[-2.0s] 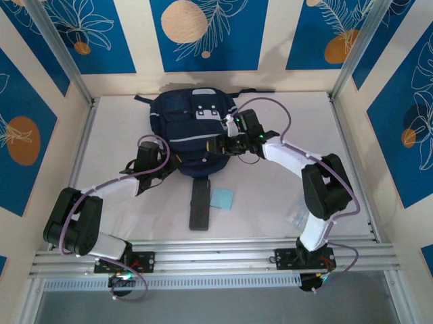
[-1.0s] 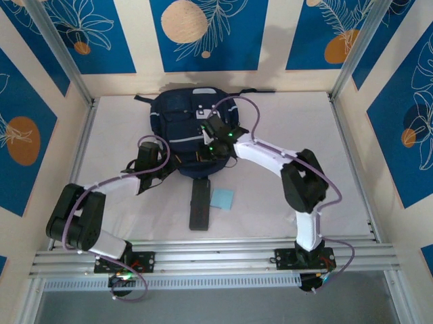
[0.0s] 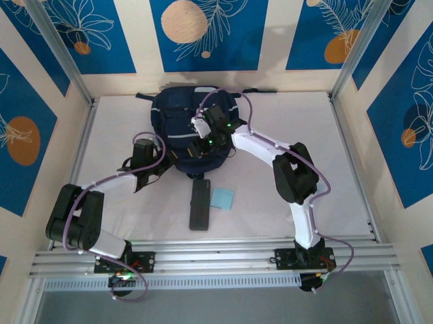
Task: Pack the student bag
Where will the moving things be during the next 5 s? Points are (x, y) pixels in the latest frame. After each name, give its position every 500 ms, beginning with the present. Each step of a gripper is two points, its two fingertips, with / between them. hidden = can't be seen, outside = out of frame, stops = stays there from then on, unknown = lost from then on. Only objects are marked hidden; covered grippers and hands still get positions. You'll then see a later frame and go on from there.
navy blue backpack: (194, 128) (194, 128) (196, 129) (198, 129) (200, 130) (200, 130) (199, 129) (196, 128) (189, 128) stops
left gripper: (175, 155)/(173, 158) (175, 155)/(173, 158) (175, 156)/(173, 158) (176, 156)/(173, 159) (176, 157)/(173, 159) (176, 157)/(173, 159) (175, 155)/(172, 158) (169, 143)/(163, 152) (166, 140)/(155, 159) (168, 152)/(158, 171) (167, 160)/(164, 165)
right gripper: (189, 153)/(199, 157) (189, 157)/(197, 159) (192, 159)/(199, 161) (195, 161)/(200, 163) (199, 163)/(203, 165) (204, 166)/(208, 168) (214, 167)/(218, 169) (221, 160)/(224, 162) (198, 158)/(203, 160) (189, 163)/(194, 164) (208, 162)/(212, 164)

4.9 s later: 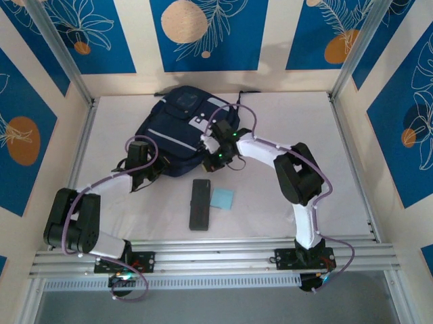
left gripper: (167, 161)/(164, 165) (168, 159)/(165, 163) (168, 158)/(164, 163) (166, 161)/(163, 165) (165, 164)/(162, 167) (163, 163)/(160, 166) (159, 158)/(156, 161) (155, 153)/(152, 155) (155, 152)/(152, 155) (156, 151)/(153, 154) (167, 145)/(160, 153)
right gripper: (204, 167)/(208, 169) (221, 148)/(224, 149) (221, 153)/(225, 154) (217, 145)/(225, 148) (213, 140)/(225, 144) (210, 143)/(219, 147) (207, 143)/(216, 147) (202, 142)/(213, 146) (198, 140)/(206, 145) (182, 146)/(197, 150) (208, 142)/(220, 148)

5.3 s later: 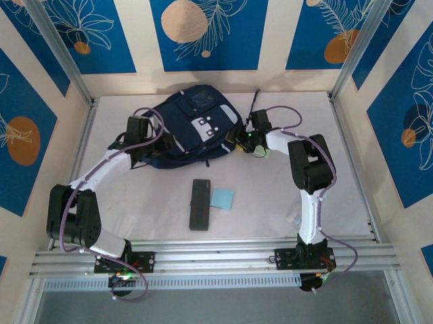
left gripper: (175, 140)/(165, 153) (204, 147)/(198, 157) (204, 146)/(202, 151) (207, 143)/(204, 148) (208, 143)/(205, 147) (205, 146)/(202, 149) (201, 149)/(198, 151) (195, 150)/(192, 153) (194, 149)/(191, 153) (199, 146)/(197, 149) (189, 146)/(186, 150)
right gripper: (227, 138)/(236, 147) (227, 138)/(235, 147) (226, 138)/(235, 147) (225, 138)/(233, 147) (224, 139)/(232, 147) (222, 140)/(231, 148) (220, 141)/(229, 149) (218, 142)/(228, 149) (214, 142)/(224, 149) (207, 141)/(214, 149) (207, 136)/(213, 141)

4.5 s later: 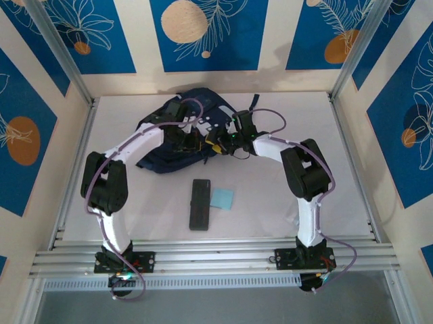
navy blue backpack: (187, 131) (188, 129) (188, 128) (188, 128) (189, 129) (191, 131) (192, 131) (190, 131) (181, 133) (176, 133) (175, 133)
left gripper: (200, 146)/(197, 149) (188, 146)/(186, 150) (179, 148)/(176, 152) (176, 153)/(173, 157) (182, 154)/(179, 158) (197, 151)/(195, 155) (195, 157)/(193, 161) (187, 158)/(184, 162) (184, 160)/(181, 164) (192, 152)/(190, 156) (196, 153)/(193, 157)
right gripper: (206, 141)/(214, 148) (208, 136)/(213, 141) (209, 131)/(212, 135) (211, 130)/(215, 133) (209, 135)/(214, 139) (200, 146)/(211, 155) (201, 151)/(205, 155) (206, 148)/(209, 151) (210, 135)/(215, 139) (214, 138)/(224, 146) (211, 150)/(214, 152)

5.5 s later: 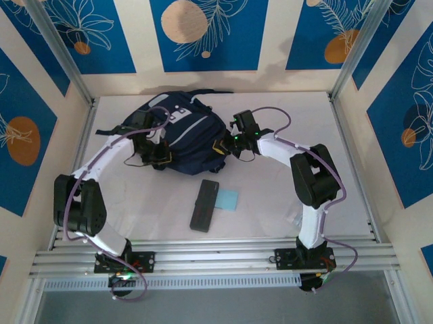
black pencil case: (204, 206) (204, 206) (204, 206) (204, 206) (204, 206) (205, 203) (209, 187) (212, 169) (212, 161) (221, 161) (233, 160)
left gripper: (171, 158)/(168, 161) (147, 152)/(145, 155) (143, 143)/(142, 155) (181, 168)/(175, 176) (211, 190)/(201, 199) (222, 190)/(204, 188) (223, 173)/(205, 171) (222, 152)/(204, 151) (221, 144)/(204, 143) (215, 144)/(201, 147) (205, 142)/(197, 149)
right gripper: (213, 147)/(216, 150) (210, 146)/(214, 148) (200, 138)/(212, 147) (228, 131)/(248, 143) (245, 158)/(267, 171) (247, 166)/(268, 179) (246, 166)/(265, 175) (228, 170)/(244, 177) (214, 170)/(223, 174) (222, 166)/(226, 169) (233, 164)/(237, 167)

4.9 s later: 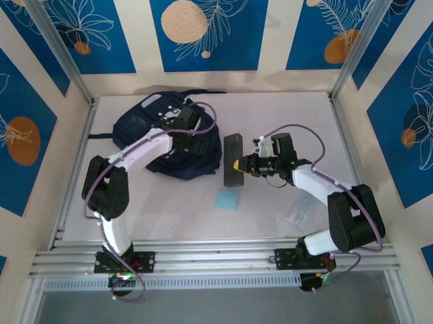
navy blue backpack: (168, 134) (173, 136) (177, 138) (182, 140) stops
black pencil case: (233, 161) (230, 156) (227, 151) (217, 145) (186, 139) (183, 141) stops
clear plastic pen case: (306, 203) (306, 203) (306, 203) (306, 203) (306, 203) (306, 203) (306, 203) (306, 203) (305, 202) (299, 198) (295, 194)
left gripper: (206, 144)/(198, 151) (202, 136)/(195, 142) (197, 128)/(193, 133) (194, 121)/(191, 125) (195, 117)/(192, 122) (194, 118)/(191, 122) (194, 120)/(191, 124) stops
right gripper: (234, 165)/(237, 168) (231, 160)/(234, 163) (228, 155)/(231, 158) (220, 150)/(222, 153) (198, 144)/(200, 149) (208, 138)/(211, 150) (241, 148)/(262, 159) (273, 171)/(297, 189) (291, 184)/(316, 207) (285, 184)/(306, 202) (282, 182)/(301, 199)

